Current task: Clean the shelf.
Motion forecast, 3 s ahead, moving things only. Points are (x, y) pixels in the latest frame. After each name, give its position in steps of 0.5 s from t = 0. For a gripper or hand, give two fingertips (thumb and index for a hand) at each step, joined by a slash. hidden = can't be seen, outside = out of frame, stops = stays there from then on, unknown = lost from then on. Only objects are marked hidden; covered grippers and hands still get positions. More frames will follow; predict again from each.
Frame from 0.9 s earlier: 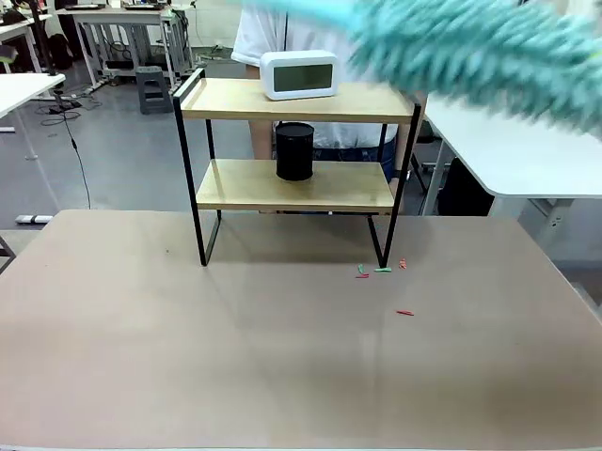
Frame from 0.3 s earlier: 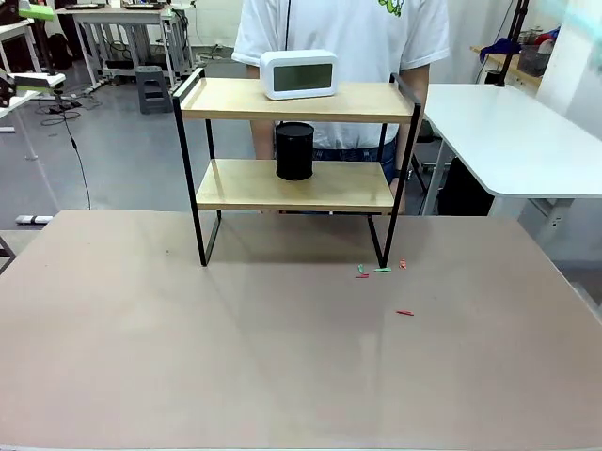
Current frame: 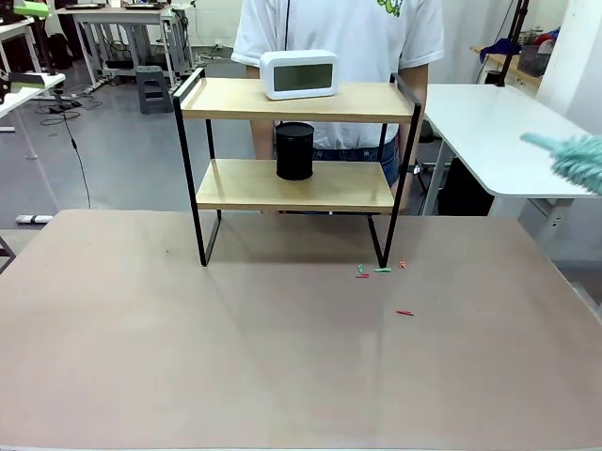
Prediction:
teal microfiber duster: (576, 160) (572, 177) (572, 172) (570, 168) (562, 159) (440, 63) (364, 41)
hand on the right: outside (551, 152)/(527, 175) (544, 149)/(531, 159) (541, 145)/(529, 155) (522, 140)/(513, 150) (417, 96)/(412, 107) (360, 87)/(354, 97)
robot's left gripper: (41, 9)/(42, 77) (38, 6)/(39, 75) (38, 7)/(39, 75) (38, 7)/(39, 75) (38, 7)/(39, 75) (75, 63)/(76, 126) (154, 139)/(153, 194)
robot's right gripper: outside outside outside outside outside outside (460, 187)/(474, 122)

